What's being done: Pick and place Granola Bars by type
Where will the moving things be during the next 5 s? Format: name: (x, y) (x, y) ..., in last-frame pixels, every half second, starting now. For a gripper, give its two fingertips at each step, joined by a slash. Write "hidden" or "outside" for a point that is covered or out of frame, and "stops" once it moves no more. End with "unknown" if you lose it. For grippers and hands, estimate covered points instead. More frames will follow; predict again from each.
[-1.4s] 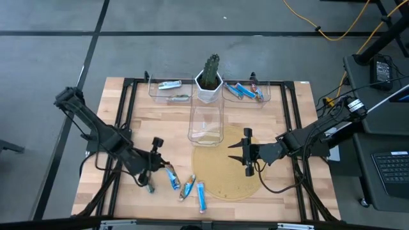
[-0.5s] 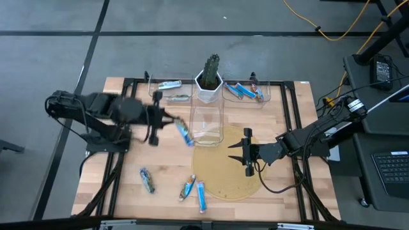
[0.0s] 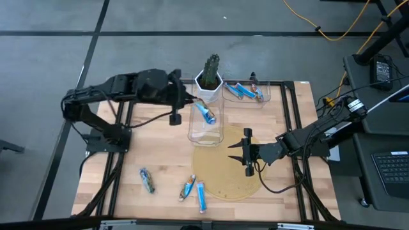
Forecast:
blue and brown granola bar: (204, 111) (205, 112) (206, 113) (207, 115) (209, 119) (209, 121) (208, 118) (208, 118) (208, 118) (206, 119) (204, 120)
robot's left gripper: (197, 99)/(197, 100) (203, 102)/(203, 102) (202, 104)/(202, 104) (202, 106)/(202, 107) (206, 113)/(206, 113) (205, 113)/(205, 113) (203, 110)/(203, 110) (203, 111)/(203, 112) (204, 111)/(204, 112) (203, 112)/(203, 115) (204, 107)/(204, 112)

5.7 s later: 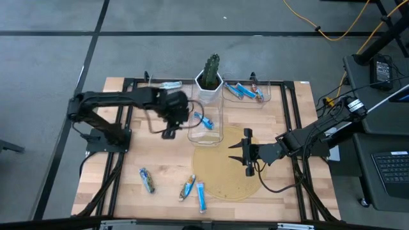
robot's left gripper: (183, 125)/(182, 129) (165, 142)/(163, 147) (153, 158)/(151, 162) (152, 172)/(150, 177) (150, 181)/(145, 191) (152, 183)/(147, 193) (154, 185)/(150, 192) (154, 187)/(150, 193) (155, 185)/(150, 194) (154, 188)/(151, 191) (160, 192)/(159, 193)

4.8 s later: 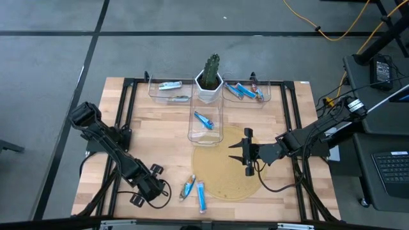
dark blue granola bar: hidden hidden hidden (176, 154) (178, 131) (189, 113) (199, 103) hidden hidden hidden hidden
robot's left gripper: (154, 190)/(154, 191) (164, 190)/(164, 191) (164, 190)/(164, 191) (178, 179)/(177, 180) (186, 129)/(186, 130) (194, 107)/(195, 107) (209, 105)/(209, 106) (212, 121)/(212, 122) (207, 140)/(206, 140) (210, 136)/(210, 136) (213, 137)/(212, 137)

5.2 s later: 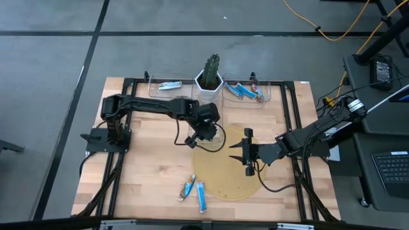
robot's left gripper: (211, 139)/(210, 140) (210, 136)/(210, 137) (210, 134)/(210, 135) (211, 135)/(211, 135) (211, 133)/(209, 136) (209, 131)/(206, 135) (182, 155)/(179, 159) (166, 178)/(163, 183) (169, 183)/(166, 187) (172, 179)/(169, 183) (172, 179)/(169, 183)
robot's right gripper: (229, 156)/(229, 148) (229, 156)/(229, 148) (229, 156)/(229, 148) (229, 156)/(229, 148) (229, 156)/(229, 148) (229, 156)/(229, 148) (227, 170)/(225, 162) (214, 182)/(211, 174) (213, 195)/(206, 186) (216, 202)/(205, 195) (209, 202)/(198, 197)

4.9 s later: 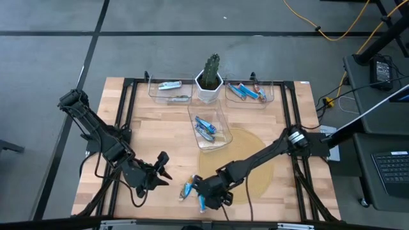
light blue granola bar: (201, 197) (201, 197) (201, 197) (201, 197) (201, 197) (202, 192) (203, 187) (208, 176) (215, 161) (226, 128) (239, 93)
robot's right gripper: (210, 202)/(199, 196) (210, 201)/(199, 197) (207, 200)/(199, 197) (206, 200)/(199, 198) (205, 200)/(201, 198) (202, 195)/(201, 195) (208, 190)/(207, 190) (212, 179)/(212, 178) (219, 157)/(219, 156) (229, 126)/(229, 125) (237, 95)/(237, 93)

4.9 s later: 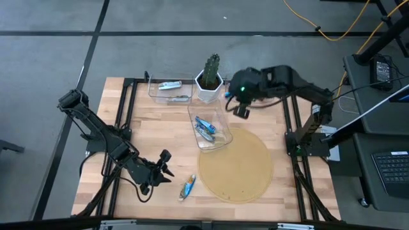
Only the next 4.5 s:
light blue granola bar: (237, 95) (247, 82) (252, 82) (252, 84) (250, 90) (249, 92) (248, 93) (246, 94) stops
robot's right gripper: (235, 98)/(235, 97) (243, 81)/(244, 80) (250, 82)/(251, 81) (251, 82)/(252, 82) (247, 91)/(248, 91) (247, 95)/(248, 94) (248, 98)/(248, 98) (245, 100)/(245, 99) stops

